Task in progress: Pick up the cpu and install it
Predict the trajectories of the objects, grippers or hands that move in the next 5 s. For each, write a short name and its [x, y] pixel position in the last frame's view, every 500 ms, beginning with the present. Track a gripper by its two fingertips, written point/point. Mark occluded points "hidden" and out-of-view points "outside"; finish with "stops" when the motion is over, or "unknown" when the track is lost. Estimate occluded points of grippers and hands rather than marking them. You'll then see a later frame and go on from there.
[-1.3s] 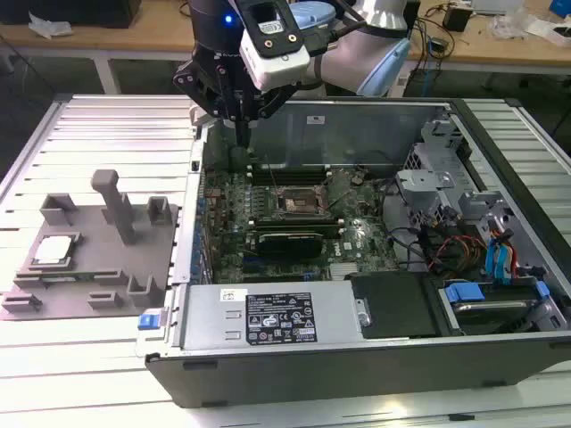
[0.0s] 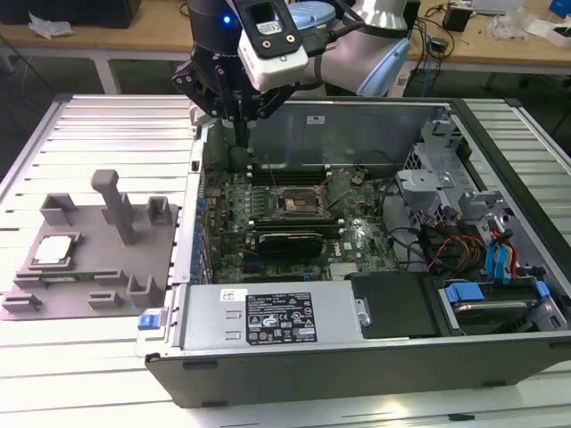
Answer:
gripper: [243, 144]/[242, 144] [230, 144]/[229, 144] [221, 144]/[220, 144] [209, 144]/[208, 144] [198, 144]/[198, 144] [183, 144]/[182, 144] [173, 144]/[172, 144] [160, 144]/[160, 144] [143, 144]/[143, 144] [126, 144]/[126, 144] [110, 145]/[109, 145]

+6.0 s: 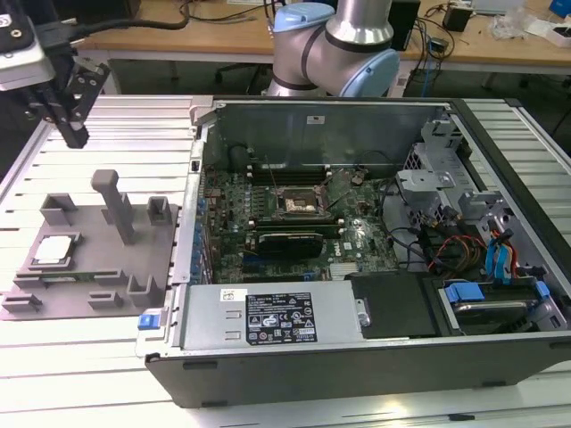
gripper: [79, 146]/[79, 146] [70, 150]/[69, 150] [56, 156]/[56, 156] [55, 161]/[54, 161] [51, 167]/[50, 167] [49, 174]/[49, 174] [48, 181]/[48, 181] [44, 186]/[43, 186] stops

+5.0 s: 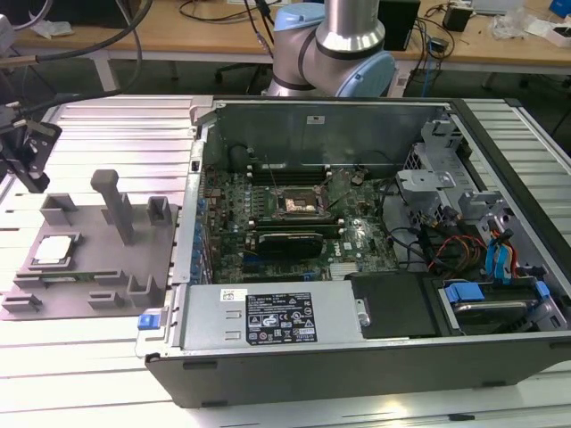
gripper: [42, 190]/[42, 190] [42, 191]/[41, 191] [40, 195]/[40, 195] [43, 207]/[42, 207] [44, 216]/[44, 216] [45, 219]/[45, 219] [45, 222]/[45, 222] [46, 231]/[46, 231] [43, 237]/[42, 237] [45, 242]/[45, 242] [47, 246]/[47, 246]

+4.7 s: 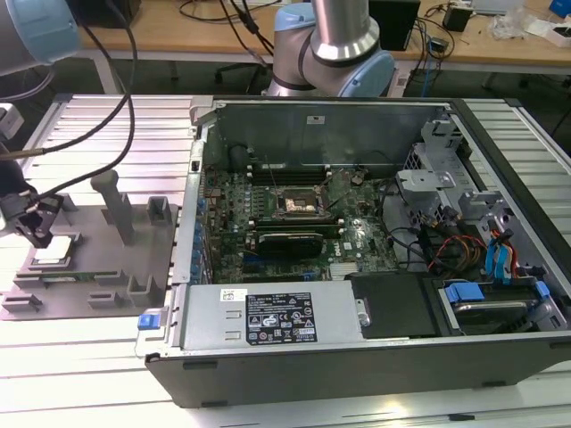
gripper: [46, 244]/[45, 244] [48, 247]/[48, 247] [49, 249]/[48, 249] [48, 250]/[48, 250] [52, 250]/[44, 250] [60, 249]/[35, 249] [66, 248]/[27, 248] [69, 250]/[31, 251] [71, 252]/[34, 252] stops

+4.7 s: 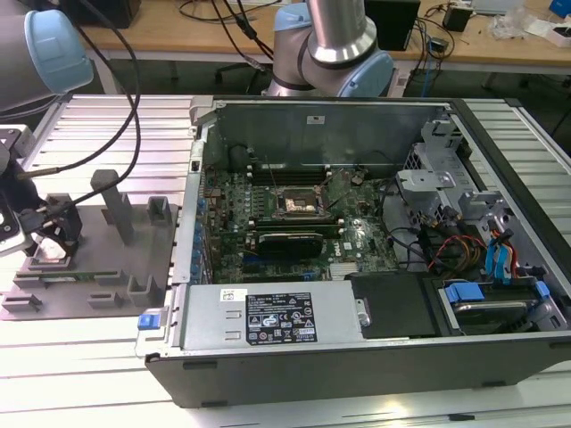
square silver CPU: [53, 249] [53, 249] [53, 249] [53, 249] [53, 249] [52, 248] [50, 245] [48, 243] [47, 241] [45, 239] [43, 238]
gripper: [73, 252]/[36, 253] [74, 252]/[37, 253] [74, 252]/[37, 253] [74, 253]/[37, 253] [74, 253]/[37, 253] [73, 253]/[37, 253] [71, 253]/[41, 254] [69, 251]/[40, 252] [67, 249]/[37, 249] [63, 243]/[33, 244] [63, 243]/[32, 243]

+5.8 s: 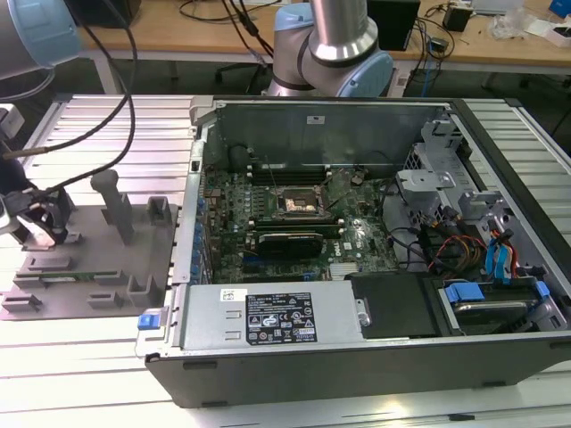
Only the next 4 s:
square silver CPU: [41, 235] [33, 225] [24, 215] [15, 203] [7, 193] hidden hidden hidden hidden
gripper: [62, 241]/[30, 241] [57, 234]/[25, 234] [48, 221]/[15, 222] [40, 210]/[5, 210] [30, 196]/outside [18, 179]/outside [5, 161]/outside outside outside

